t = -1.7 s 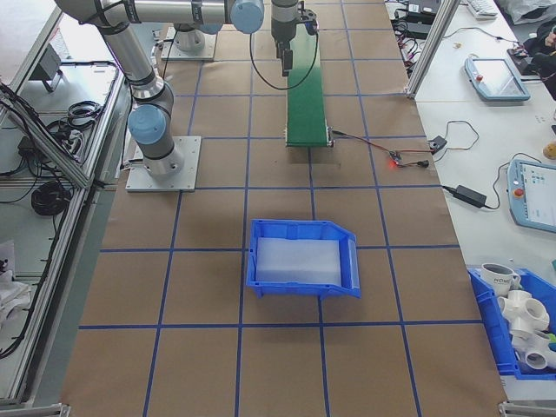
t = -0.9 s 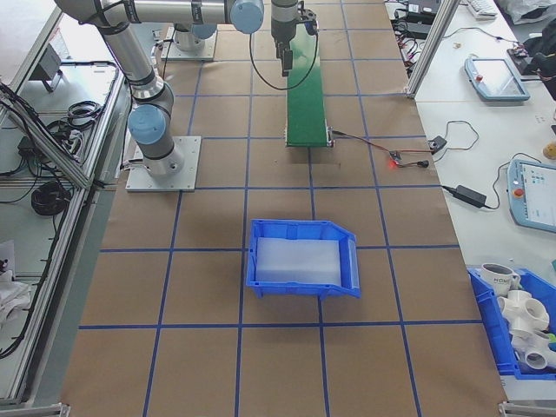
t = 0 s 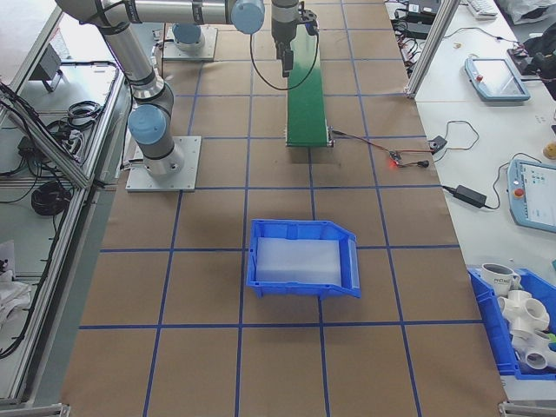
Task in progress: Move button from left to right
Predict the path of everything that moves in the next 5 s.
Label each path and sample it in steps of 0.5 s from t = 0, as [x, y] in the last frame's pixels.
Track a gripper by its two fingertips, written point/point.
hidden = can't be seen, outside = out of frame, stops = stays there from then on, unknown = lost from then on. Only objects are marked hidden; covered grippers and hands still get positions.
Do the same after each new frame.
robot gripper: [286, 76]/[284, 70] [286, 77]/[285, 70] [287, 77]/[285, 71] [287, 78]/[285, 71] [287, 79]/[286, 72] [289, 81]/[287, 74] [294, 87]/[292, 80] [296, 92]/[295, 85] [297, 96]/[297, 89] [298, 100]/[298, 93] [300, 102]/[301, 95]

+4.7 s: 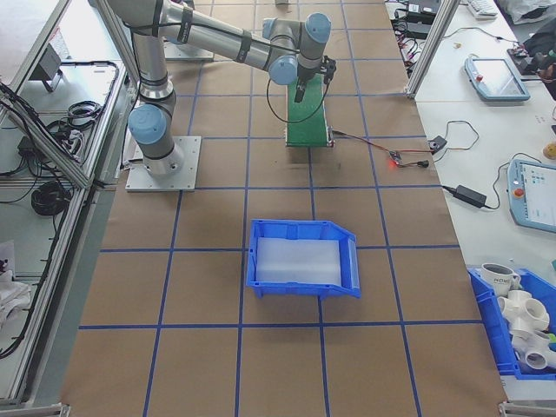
green push button: hidden hidden hidden [309, 111] [312, 121] [316, 137] [313, 178] [308, 222] [305, 259] stops
robot gripper: [298, 102]/[299, 95] [302, 102]/[302, 95] [305, 102]/[306, 95] [308, 108]/[309, 102] [312, 124]/[310, 116] [318, 142]/[312, 133] [317, 182]/[307, 175] [315, 224]/[301, 221] [313, 256]/[295, 255] [312, 233]/[288, 228] [311, 211]/[281, 201]

